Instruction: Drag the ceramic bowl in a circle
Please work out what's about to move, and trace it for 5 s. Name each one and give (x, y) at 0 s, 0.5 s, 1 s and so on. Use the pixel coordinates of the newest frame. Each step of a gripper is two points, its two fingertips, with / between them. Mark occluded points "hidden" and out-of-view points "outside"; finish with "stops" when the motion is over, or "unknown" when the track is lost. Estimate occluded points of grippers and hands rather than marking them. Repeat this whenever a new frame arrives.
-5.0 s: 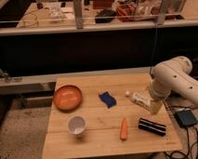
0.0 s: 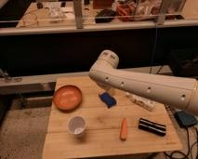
robot's right gripper: (111, 96)/(94, 81) (105, 95)/(88, 82) (102, 95)/(84, 82) (97, 93)/(81, 83) (93, 92)/(78, 83) (91, 91)/(75, 81) (86, 89)/(73, 81) (83, 88)/(72, 81) (82, 87)/(71, 81) (79, 86)/(72, 83) (81, 89)/(70, 82)

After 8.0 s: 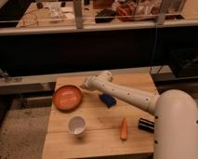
orange ceramic bowl: (68, 98) (68, 98) (68, 98) (68, 98) (68, 98) (68, 98) (67, 99) (66, 100) (65, 101) (64, 102) (69, 107)
white plastic cup: (77, 126) (77, 126) (77, 126) (77, 126) (77, 126) (77, 126) (77, 126) (77, 126) (77, 126) (77, 126) (77, 134)
robot's right gripper: (82, 89)/(79, 87) (86, 91)/(75, 85) (87, 91)/(71, 85) (86, 94)/(69, 89) (83, 99)/(68, 96) (79, 98)/(74, 97) (82, 95)/(81, 95) (76, 93)/(75, 93) (69, 101)/(68, 100) (71, 114)/(70, 113) (74, 120)/(74, 119)

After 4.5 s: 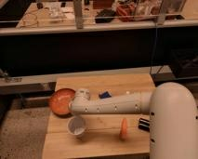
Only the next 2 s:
orange ceramic bowl: (64, 102) (69, 107) (73, 101) (82, 99) (93, 97)
white plastic cup: (77, 126) (77, 134) (79, 127) stops
robot's right gripper: (71, 114)/(70, 113) (74, 120)/(74, 119) (78, 112)/(78, 111) (87, 110)/(86, 109) (96, 107)/(96, 106)

